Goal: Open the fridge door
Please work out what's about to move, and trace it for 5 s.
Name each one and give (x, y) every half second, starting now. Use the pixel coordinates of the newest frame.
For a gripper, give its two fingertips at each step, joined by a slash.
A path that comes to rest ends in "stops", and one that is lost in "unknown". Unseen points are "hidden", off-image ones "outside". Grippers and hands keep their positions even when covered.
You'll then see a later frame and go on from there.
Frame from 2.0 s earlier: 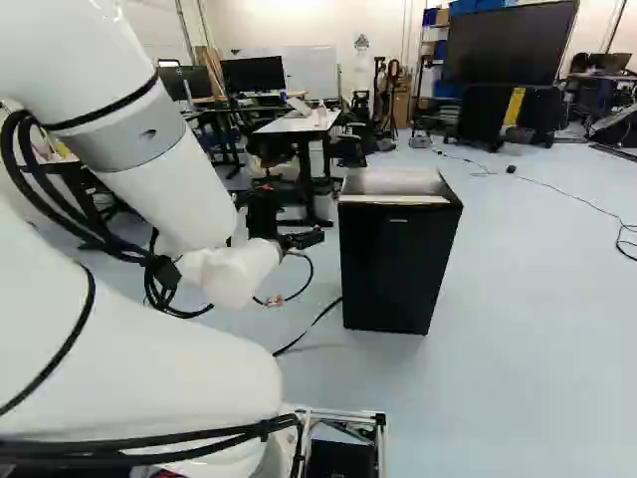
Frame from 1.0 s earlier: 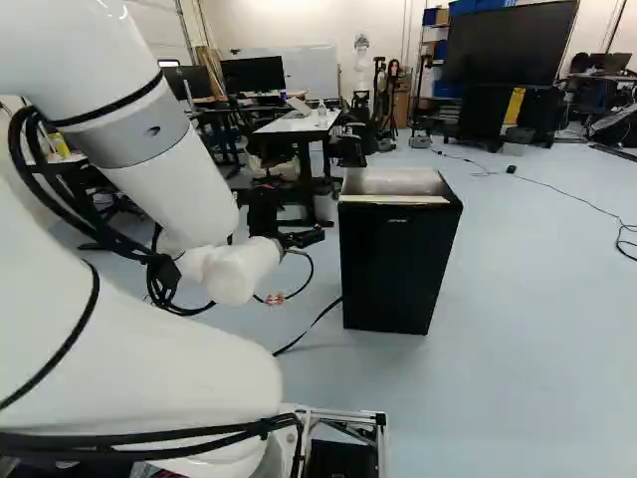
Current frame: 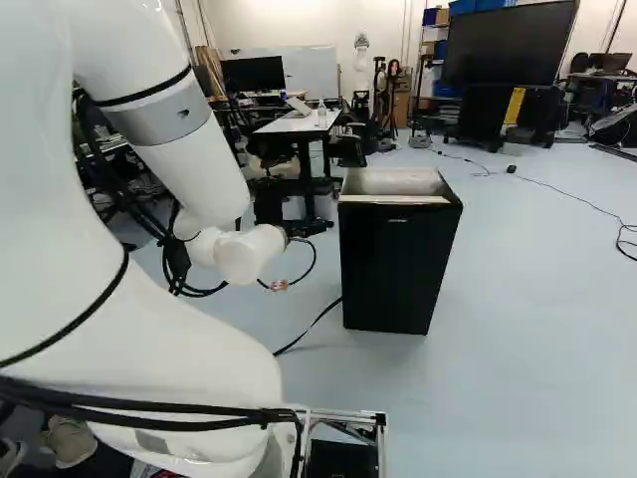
black gripper with orange fingertips: (277, 206)/(329, 218) (281, 206)/(331, 218) (287, 208)/(333, 220) (299, 210)/(341, 222) (311, 212)/(349, 224) (319, 212)/(356, 226) (323, 211)/(359, 225) (328, 210)/(363, 224) (329, 209)/(361, 224) (325, 210)/(353, 227) (322, 210)/(347, 226)

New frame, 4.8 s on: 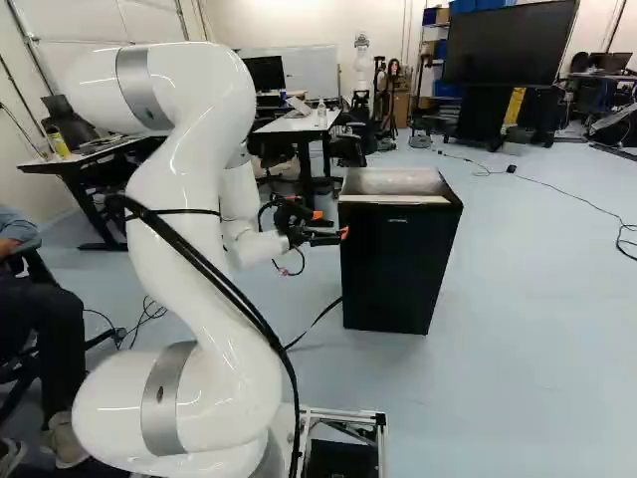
black mini fridge door: (395, 266) (395, 266) (395, 266) (395, 266) (395, 266) (395, 266) (395, 268) (396, 272) (397, 277) (399, 282) (402, 287)
black gripper with orange fingertips: (322, 212)/(348, 228) (320, 207)/(344, 222) (327, 204)/(350, 221) (333, 201)/(355, 220) (337, 201)/(359, 220) (340, 201)/(361, 221) (342, 206)/(364, 227) (346, 214)/(368, 236) (348, 222)/(371, 247) (351, 233)/(375, 259) (356, 242)/(377, 270)

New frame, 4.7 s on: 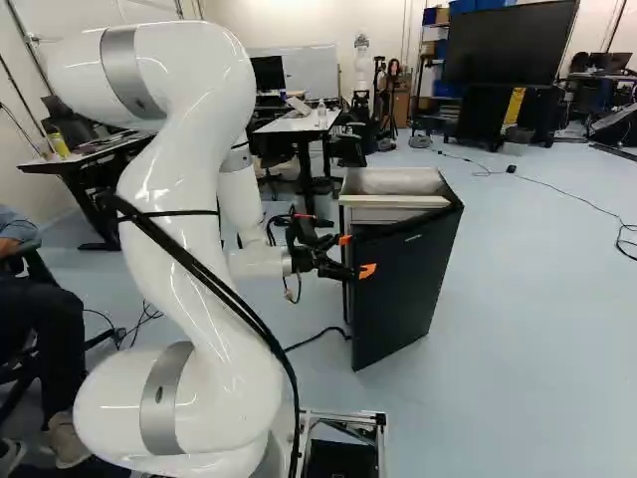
black mini fridge door: (400, 285) (404, 289) (408, 292) (409, 294) (409, 294) (410, 295) (417, 300) (428, 307) (442, 313) stops
black gripper with orange fingertips: (353, 238)/(376, 265) (357, 245)/(377, 273) (362, 252)/(378, 281) (365, 250)/(378, 282) (379, 246)/(386, 281) (396, 245)/(398, 284) (416, 247)/(413, 288) (439, 251)/(430, 293) (453, 253)/(438, 295) (456, 247)/(443, 288) (457, 240)/(449, 280)

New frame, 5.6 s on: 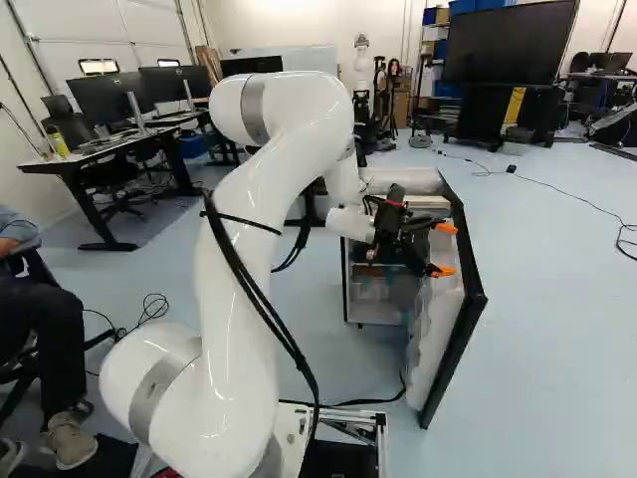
black mini fridge door: (445, 315) (456, 316) stops
black gripper with orange fingertips: (458, 231)/(456, 271) (469, 229)/(467, 269) (465, 230)/(464, 271) (457, 232)/(458, 273) (449, 234)/(452, 275) (429, 238)/(437, 276) (423, 239)/(434, 276) (420, 236)/(431, 272) (411, 228)/(428, 262) (392, 217)/(416, 247) (362, 209)/(396, 232)

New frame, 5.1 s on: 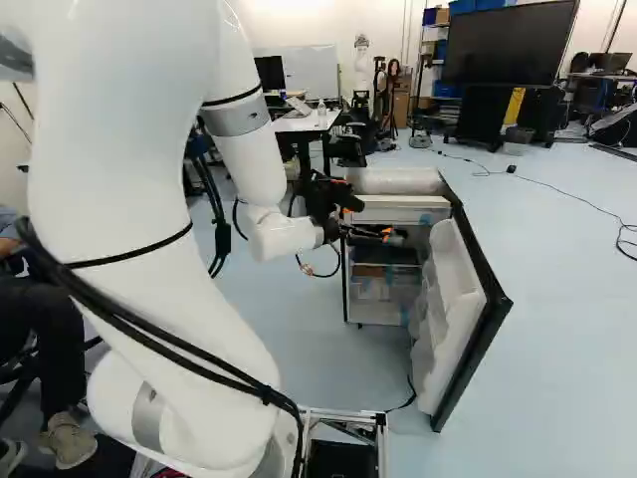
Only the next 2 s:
black gripper with orange fingertips: (356, 207)/(392, 229) (325, 206)/(364, 223) (292, 209)/(342, 224) (274, 213)/(327, 224) (267, 217)/(320, 228)

